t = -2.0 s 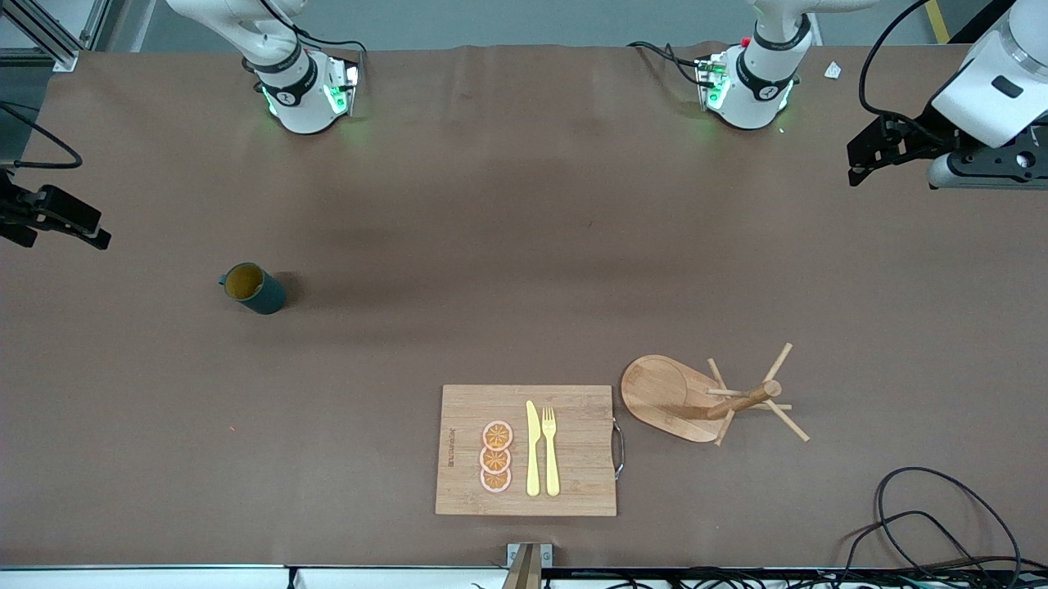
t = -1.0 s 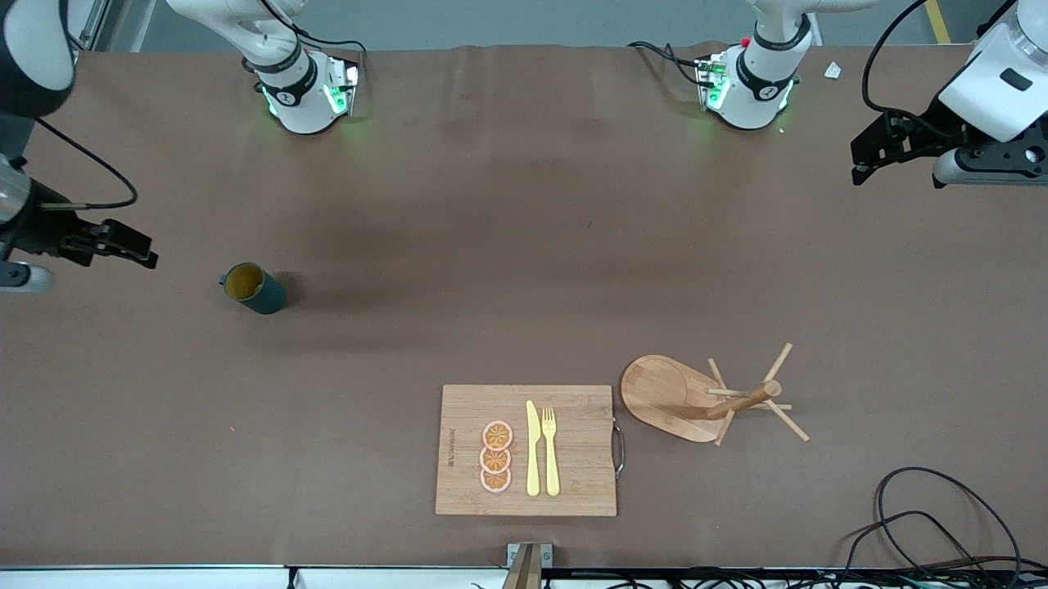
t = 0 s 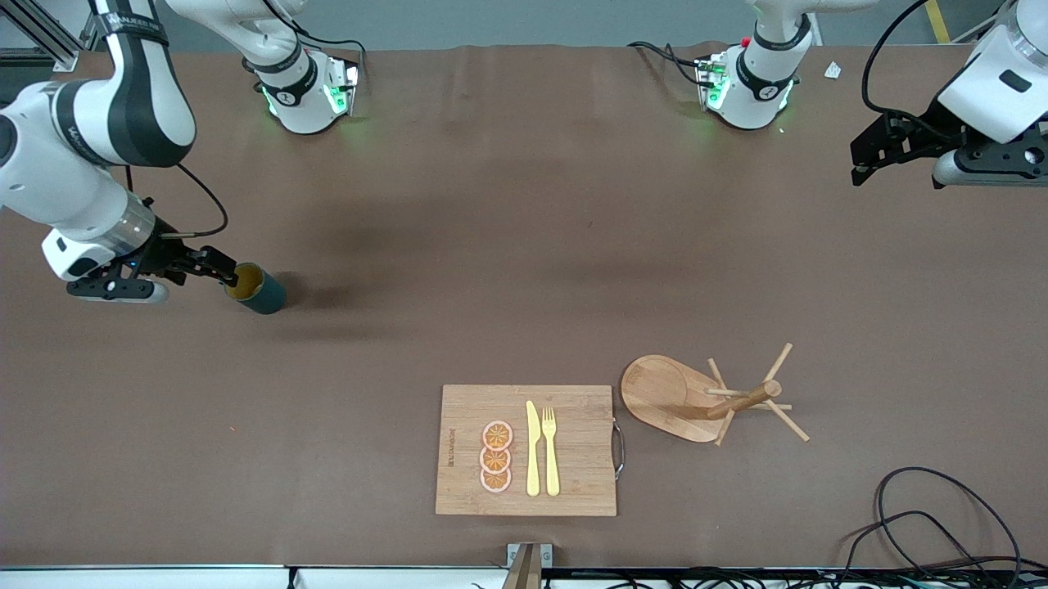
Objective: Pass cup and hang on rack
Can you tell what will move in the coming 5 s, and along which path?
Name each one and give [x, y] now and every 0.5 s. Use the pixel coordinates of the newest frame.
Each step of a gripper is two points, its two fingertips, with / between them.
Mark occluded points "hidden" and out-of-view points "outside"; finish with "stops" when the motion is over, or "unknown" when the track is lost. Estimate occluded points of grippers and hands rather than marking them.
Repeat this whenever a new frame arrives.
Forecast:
dark teal cup: [254, 288] [254, 288] [254, 288] [254, 288] [254, 288] [254, 288] [255, 288] [257, 290] [258, 288] [296, 277] [384, 258]
robot's right gripper: [183, 280]/[232, 282] [211, 287]/[257, 289] [227, 287]/[271, 289] [235, 287]/[277, 291] [239, 283]/[281, 286] [245, 283]/[285, 286] [257, 287]/[281, 289] [267, 288]/[269, 289] [269, 288]/[270, 289] [276, 280]/[278, 281] [398, 257]/[401, 258]

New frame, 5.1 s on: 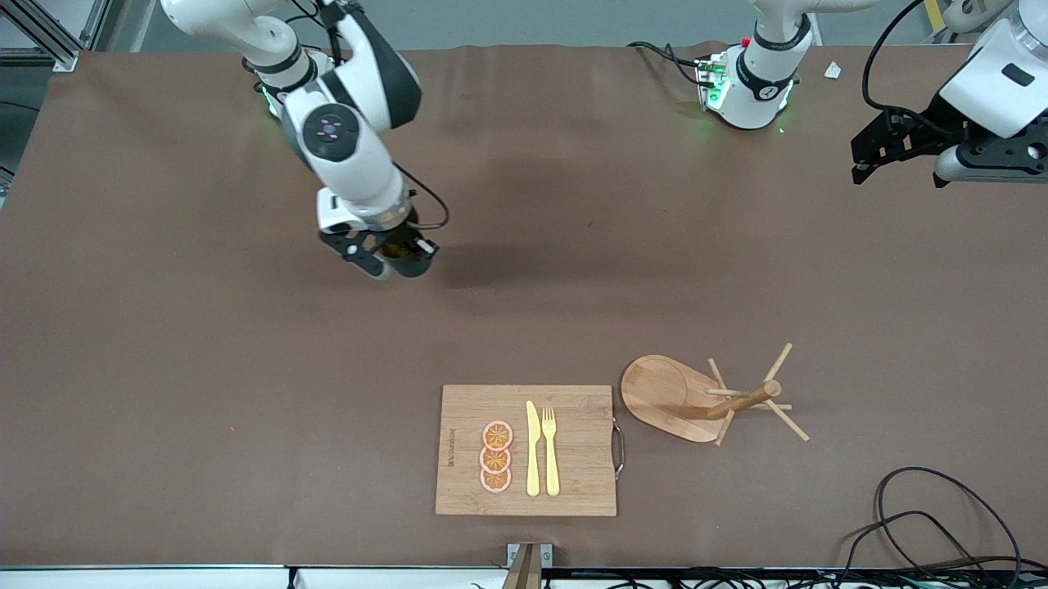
dark teal cup: [404, 254] [483, 260] [518, 257] [540, 250] [552, 244] stops
robot's left gripper: [857, 179]/[931, 182] [854, 178]/[929, 182] [850, 184]/[924, 188] [841, 192]/[913, 196] [840, 194]/[912, 196] [837, 194]/[908, 195] [791, 184]/[862, 184] [721, 165]/[789, 157] [602, 152]/[662, 136] [530, 151]/[577, 126] [499, 178]/[537, 153]
robot's right gripper: [419, 256]/[421, 257] [493, 266]/[495, 267] [526, 265]/[527, 267] [547, 259]/[548, 261] [561, 254]/[562, 256] [554, 245]/[570, 264] [556, 230]/[583, 260] [446, 242]/[491, 268] [305, 275]/[363, 289] [173, 271]/[237, 278] [57, 252]/[124, 256]

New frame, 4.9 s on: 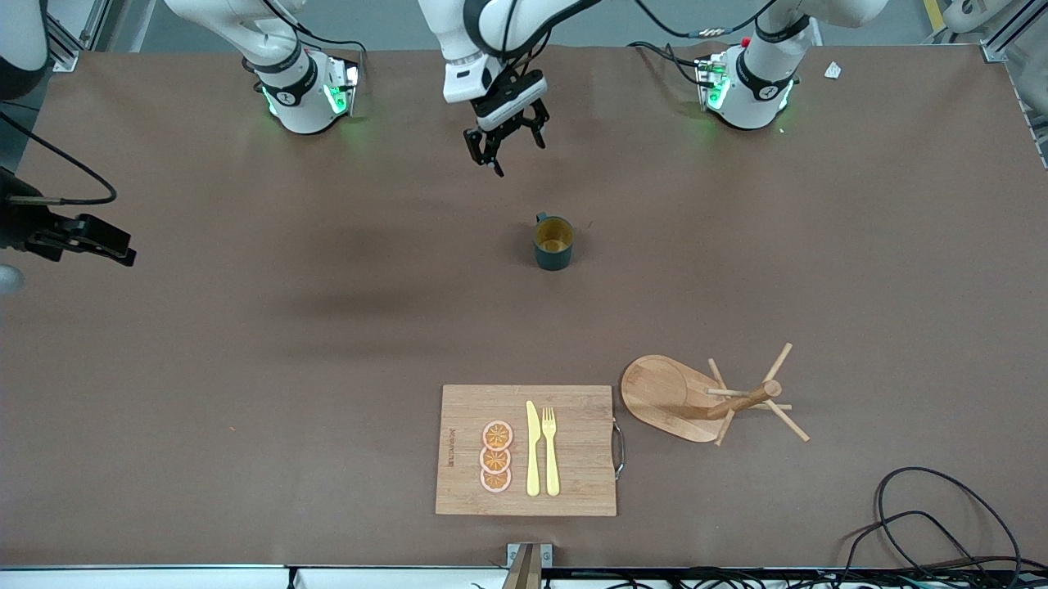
dark teal cup: [553, 244] [553, 244] [553, 244] [553, 244] [553, 244] [548, 245] [533, 244] [531, 248] [575, 269] [632, 310] [668, 360]
robot's left gripper: [501, 171]/[539, 145] [504, 196]/[541, 174] [526, 211]/[559, 189] [529, 221]/[558, 203] [532, 227]/[554, 214] [536, 225]/[545, 220] [515, 225]/[523, 219] [510, 222]/[520, 215] [572, 246]/[580, 236] [650, 295]/[653, 283] [693, 352]/[692, 337]
robot's right gripper: [64, 254]/[131, 259] [56, 234]/[122, 239] [66, 229]/[129, 234] [58, 229]/[122, 234] [39, 228]/[106, 233] [39, 228]/[106, 233] [53, 226]/[120, 229] stops

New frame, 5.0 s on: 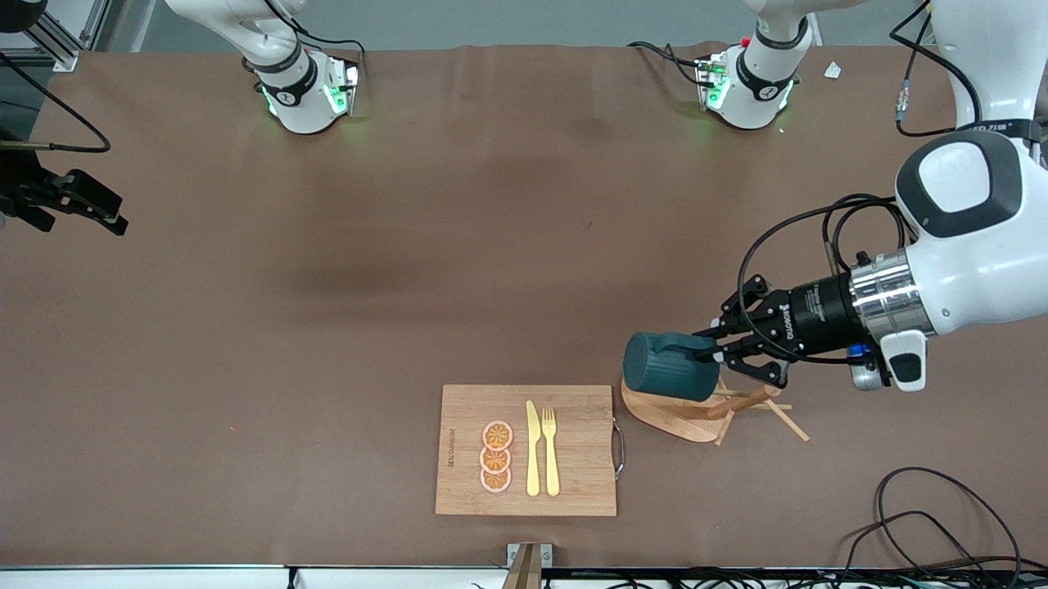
dark teal cup: [671, 365] [679, 382] [685, 393] [686, 394] [697, 401] [706, 404] [712, 407] [714, 406] [712, 398] [709, 388] [709, 389]
robot's left gripper: [695, 355]/[694, 340] [702, 375]/[700, 361] [705, 387]/[703, 373] [703, 389]/[701, 375] [714, 395]/[712, 382] [738, 403]/[735, 389] [735, 403]/[732, 389] [735, 404]/[733, 390] [743, 419]/[735, 378] [748, 410]/[743, 349] [737, 346]/[775, 309]

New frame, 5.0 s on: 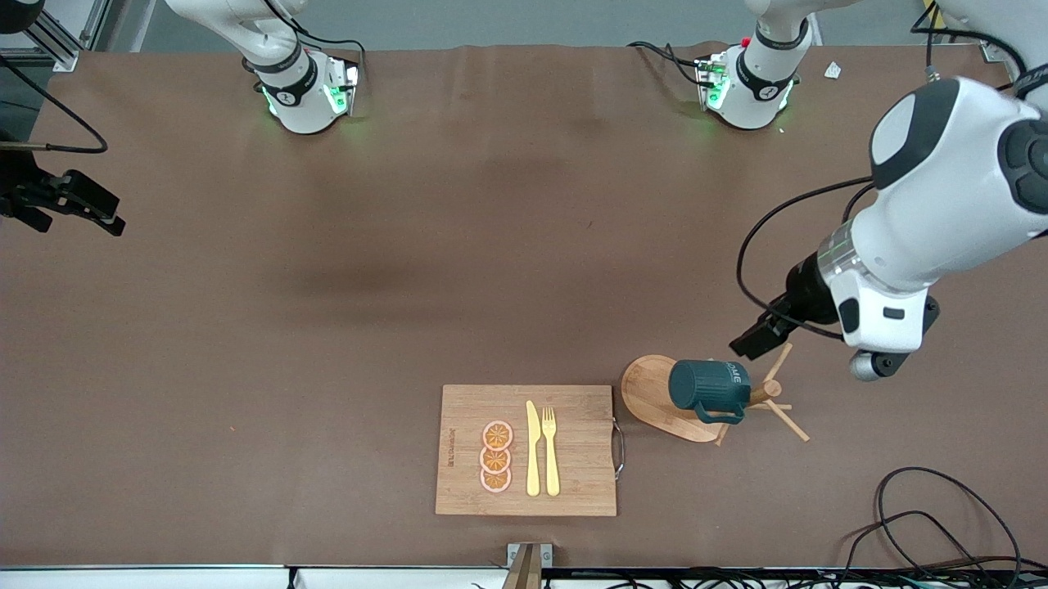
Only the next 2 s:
robot's left gripper: [735, 349]/[771, 310] [796, 282]/[862, 274] [876, 213]/[957, 217] [901, 173]/[979, 180] [893, 146]/[970, 149]

